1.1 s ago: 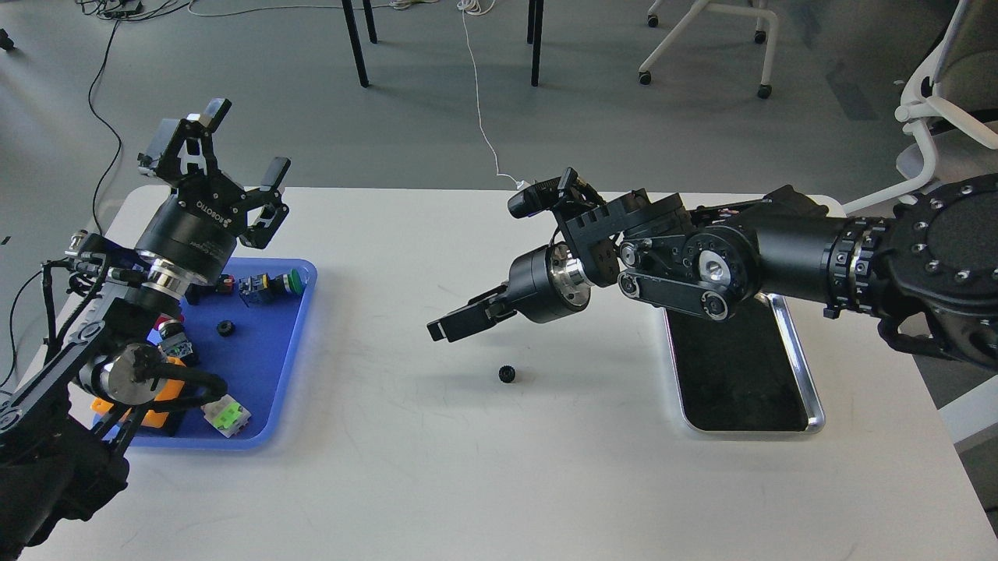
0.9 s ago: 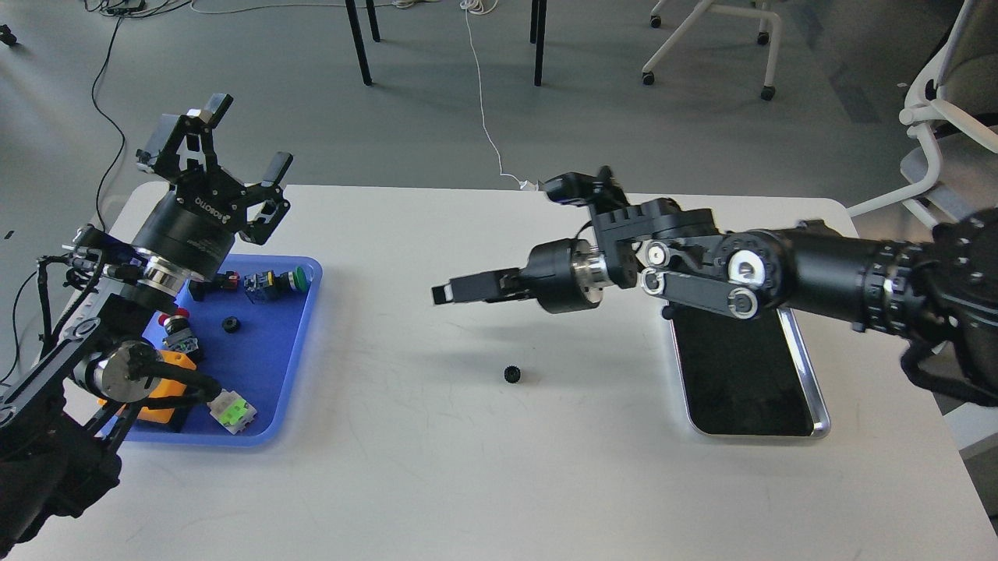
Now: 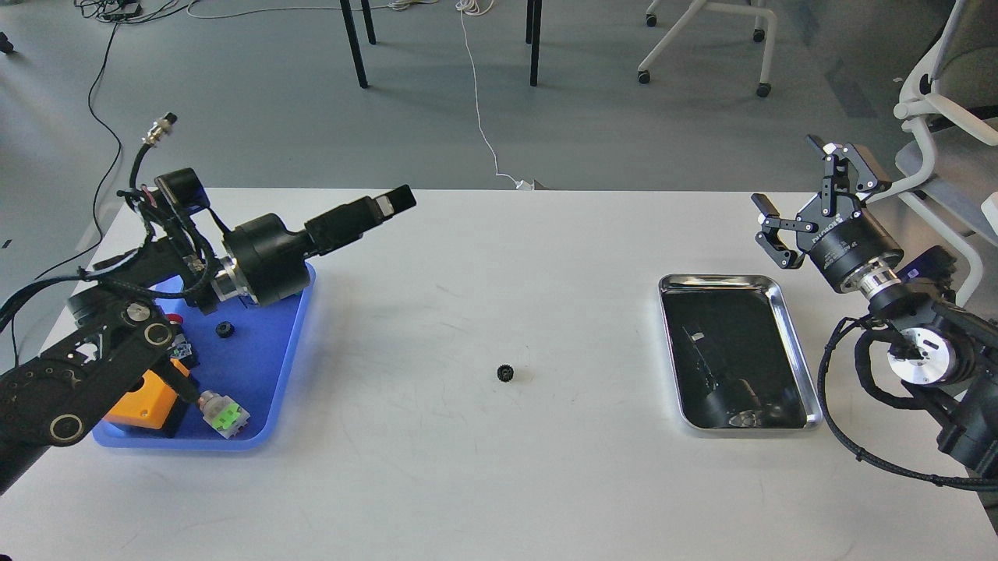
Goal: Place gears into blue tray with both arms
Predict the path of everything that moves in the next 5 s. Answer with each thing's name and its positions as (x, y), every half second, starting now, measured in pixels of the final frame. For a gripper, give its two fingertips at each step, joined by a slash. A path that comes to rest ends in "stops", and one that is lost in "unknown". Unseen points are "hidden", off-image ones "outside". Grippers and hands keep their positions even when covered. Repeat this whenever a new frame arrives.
small black gear: (507, 374) (507, 374) hidden hidden (507, 374) (507, 374) (509, 374) (474, 351) (348, 304) (233, 328) (231, 361)
robot's left gripper: (375, 160)/(369, 190) (505, 303)/(473, 255) (549, 365)/(524, 319) (528, 372)/(506, 337) (502, 380)/(487, 358) (513, 389)/(498, 365) (509, 382)/(505, 376) (517, 372)/(513, 365) (349, 300)/(344, 293) (236, 329)/(230, 322) (238, 369)/(224, 352)
robot's right gripper: (798, 128)/(750, 183) (849, 197)/(798, 246) (858, 198)/(806, 247) (856, 199)/(805, 248) (857, 198)/(805, 248) (860, 198)/(808, 247) (864, 197)/(812, 246) (865, 197)/(812, 247) (860, 201)/(809, 250) stops

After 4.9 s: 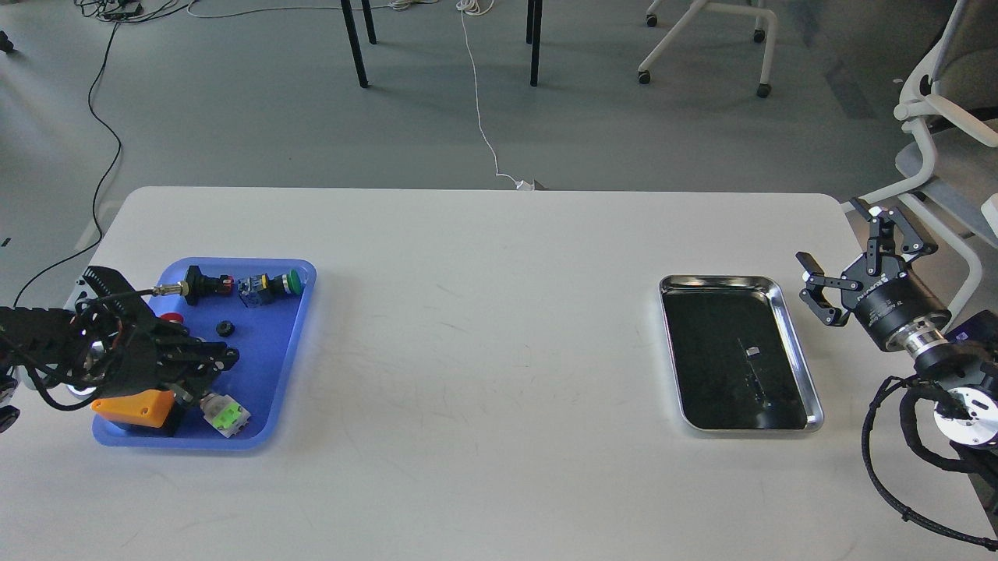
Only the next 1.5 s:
robot's left gripper: (231, 361)/(223, 352) (242, 376)/(210, 338) (343, 225)/(301, 207) (303, 125)/(324, 175)
robot's right gripper: (853, 201)/(802, 250) (854, 201)/(803, 250) (838, 140)/(784, 193) (743, 100)/(689, 155)

